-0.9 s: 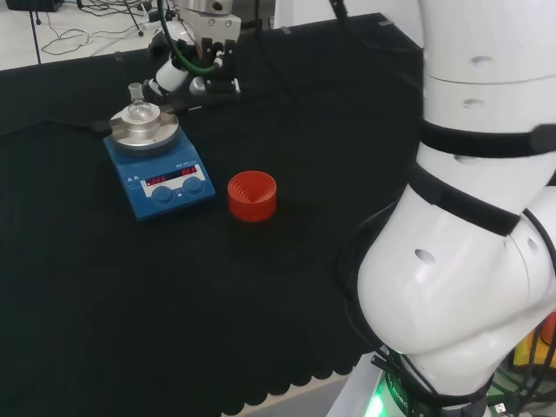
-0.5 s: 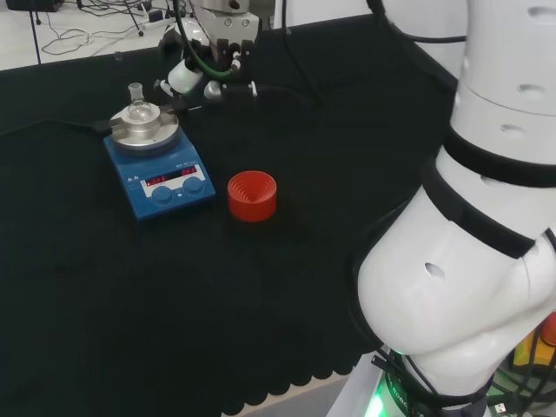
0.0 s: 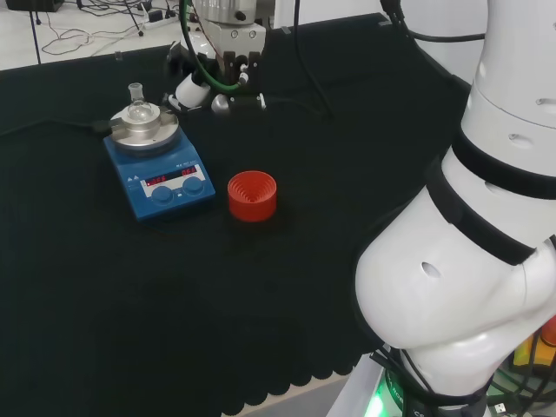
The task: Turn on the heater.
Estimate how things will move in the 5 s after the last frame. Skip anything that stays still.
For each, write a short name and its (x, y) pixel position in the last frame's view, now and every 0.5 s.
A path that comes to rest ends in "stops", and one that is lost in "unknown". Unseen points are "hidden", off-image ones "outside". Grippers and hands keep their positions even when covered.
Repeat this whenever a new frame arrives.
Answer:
robot's hand: (176, 95) (193, 130) (190, 158) (193, 174) (195, 183) (193, 186) (191, 195) (189, 196) (190, 198) stops

